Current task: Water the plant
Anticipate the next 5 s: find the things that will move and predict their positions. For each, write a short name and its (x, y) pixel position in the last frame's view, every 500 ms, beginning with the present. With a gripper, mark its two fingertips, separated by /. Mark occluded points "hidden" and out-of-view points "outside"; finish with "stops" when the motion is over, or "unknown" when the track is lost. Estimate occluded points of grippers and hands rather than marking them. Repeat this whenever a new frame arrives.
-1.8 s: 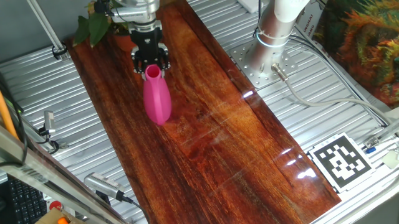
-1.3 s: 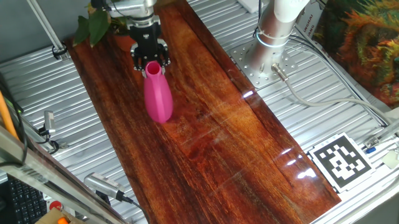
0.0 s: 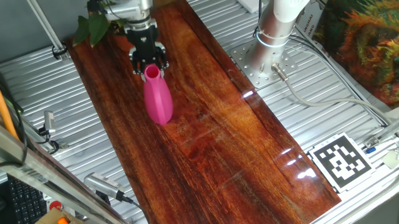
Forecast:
pink watering can: (158, 96) (158, 92) (158, 91) (160, 95) (162, 98) (162, 95) (160, 89) stops
robot gripper: (145, 81)/(163, 77) (144, 77)/(162, 72) (143, 76)/(162, 72) (145, 80)/(163, 75) (146, 83)/(165, 78) (146, 80)/(165, 75) (145, 72)/(163, 67) (143, 68)/(162, 62) stops

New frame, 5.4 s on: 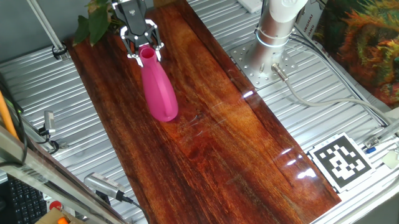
pink watering can: (159, 86) (160, 87) (160, 88) (160, 87) (161, 86) (161, 83) (161, 81) stops
robot gripper: (142, 66)/(160, 60) (143, 67)/(160, 61) (143, 67)/(160, 62) (143, 68)/(160, 62) (143, 66)/(160, 60) (142, 63)/(160, 57) (142, 60)/(159, 54) stops

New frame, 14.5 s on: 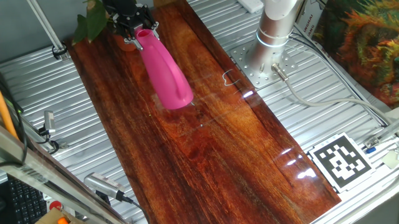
robot gripper: (142, 50)/(158, 39) (142, 50)/(159, 39) (142, 49)/(159, 39) (142, 49)/(159, 39) (142, 49)/(159, 39) (143, 50)/(160, 41) (144, 50)/(161, 41) (144, 51)/(162, 43) (145, 53)/(163, 44) (145, 54)/(164, 46) (146, 56)/(164, 49)

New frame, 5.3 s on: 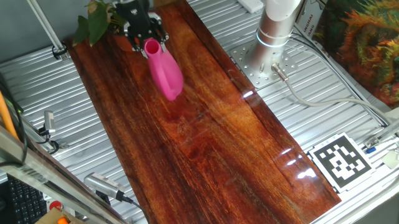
pink watering can: (165, 70) (167, 75) (167, 82) (168, 85) (168, 86) (166, 85) (165, 85) (166, 88) (163, 87) stops
robot gripper: (147, 58)/(165, 51) (149, 62)/(168, 57) (150, 68)/(169, 63) (151, 71)/(170, 66) (152, 72)/(170, 68) (151, 70)/(170, 67) stops

